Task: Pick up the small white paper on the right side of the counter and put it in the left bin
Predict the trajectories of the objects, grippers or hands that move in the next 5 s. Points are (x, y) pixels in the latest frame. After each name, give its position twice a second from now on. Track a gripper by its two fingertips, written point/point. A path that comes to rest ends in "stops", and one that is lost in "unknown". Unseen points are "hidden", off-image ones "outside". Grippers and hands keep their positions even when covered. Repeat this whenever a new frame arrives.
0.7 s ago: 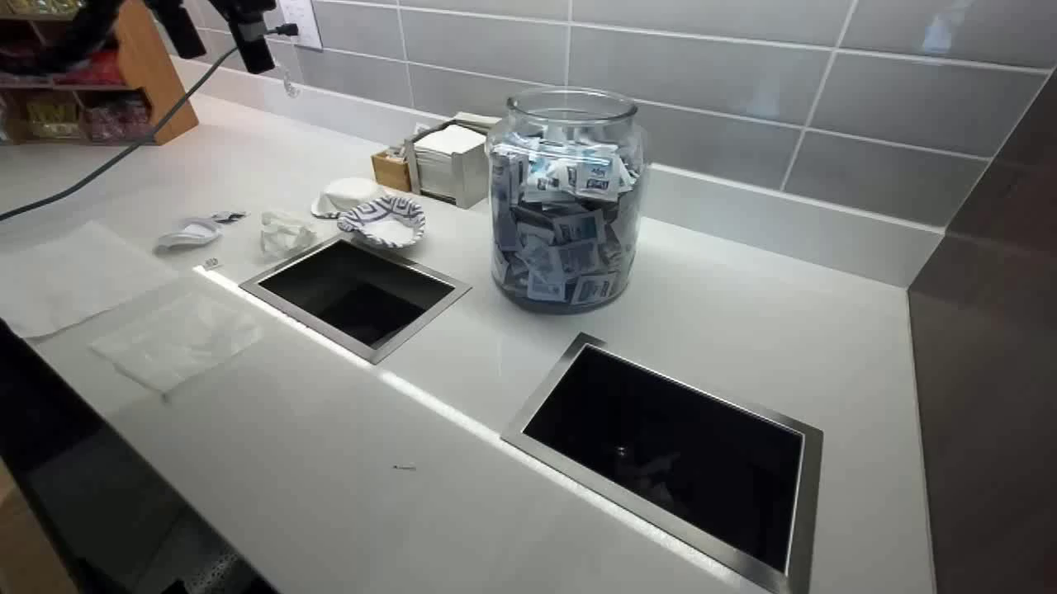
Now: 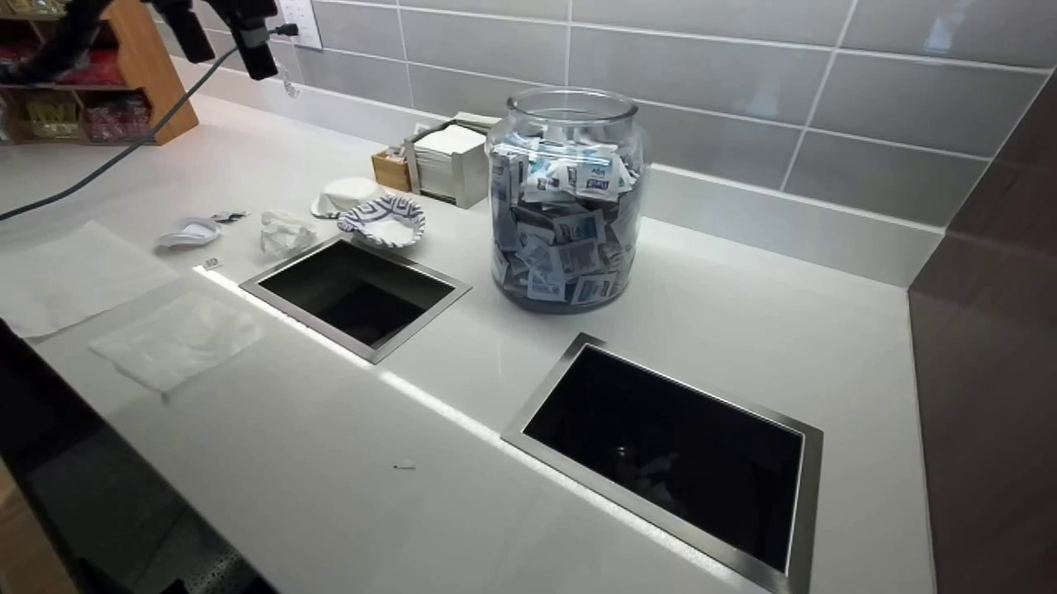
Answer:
gripper: (265, 77)/(207, 63) (289, 147)/(263, 118) (319, 226)/(306, 184) (315, 237)/(308, 191) (311, 303)/(322, 242) (330, 370)/(350, 302) (343, 422)/(370, 349) (348, 445)/(377, 370) (363, 457)/(391, 381) (367, 477)/(397, 401) (371, 492)/(402, 414)

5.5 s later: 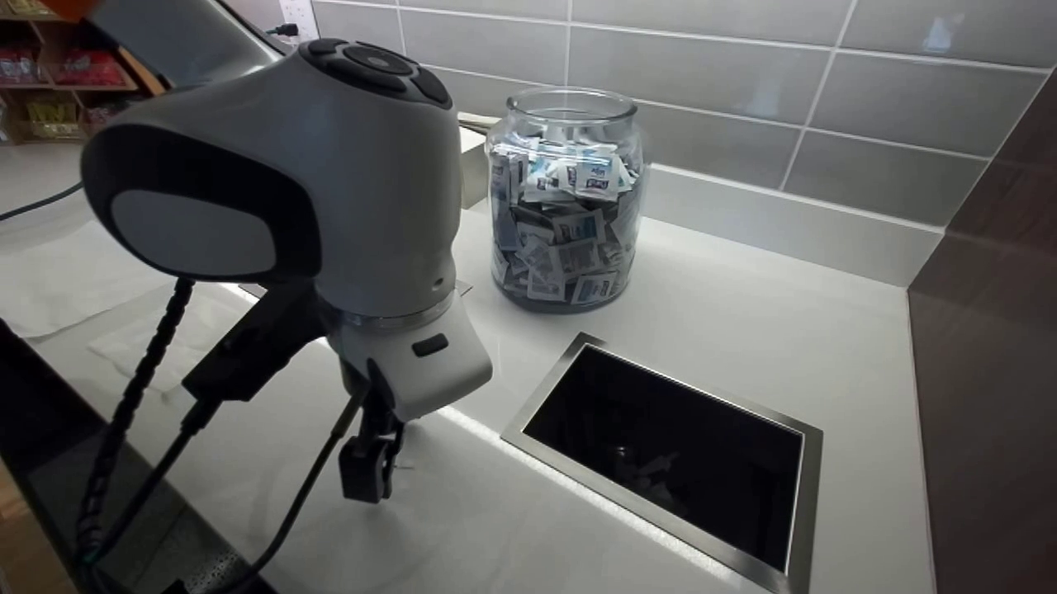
small white paper: (405, 462) (405, 463) (405, 463) (407, 457) (416, 426) (419, 401) (418, 371) (394, 320) (371, 292) (362, 280) (361, 279)
gripper: (379, 493)/(408, 420) (390, 480)/(405, 444) (402, 464)/(402, 463) (405, 461)/(406, 460) (415, 428)/(415, 427) (418, 405)/(419, 405) (416, 370)/(416, 370) (397, 315)/(397, 314) (367, 290)/(367, 289) (356, 285)/(353, 281) (360, 294)/(345, 267)

